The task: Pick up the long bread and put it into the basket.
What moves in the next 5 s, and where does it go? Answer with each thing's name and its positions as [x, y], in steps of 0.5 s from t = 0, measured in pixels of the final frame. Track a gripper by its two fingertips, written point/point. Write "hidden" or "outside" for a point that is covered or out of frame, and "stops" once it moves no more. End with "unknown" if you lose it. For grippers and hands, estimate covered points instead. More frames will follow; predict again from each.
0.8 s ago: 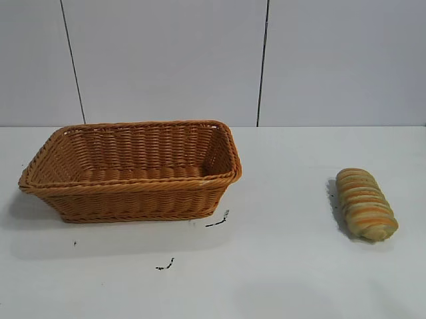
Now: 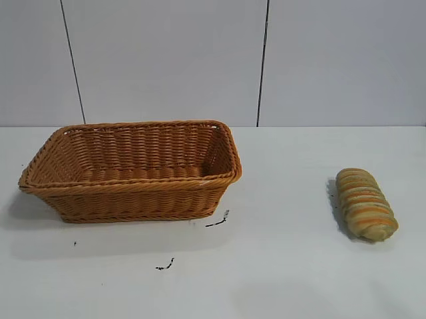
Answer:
long striped bread: [365, 203] [365, 203] [365, 203] [365, 203] [365, 203] [365, 203] [365, 203] [367, 205] [364, 135] [323, 80] [224, 59]
black robot gripper: outside outside outside [373, 166]/[416, 166] [331, 184]/[396, 184] [330, 205]/[393, 204] [329, 210]/[391, 208] [350, 208]/[376, 204] [349, 140]/[374, 135] [309, 86]/[332, 80] [213, 68]/[231, 59]

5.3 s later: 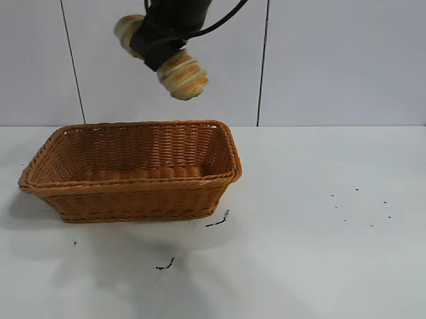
long striped bread: [161, 58] [134, 129] [123, 152] [109, 180] stops
black robot gripper: [152, 70]/[166, 58] [134, 146]/[144, 133] [117, 169]/[128, 155] [103, 143]/[120, 129] [185, 114]/[218, 104] [271, 84]/[321, 80] [314, 72]/[369, 71] [334, 31]/[398, 31] outside outside outside

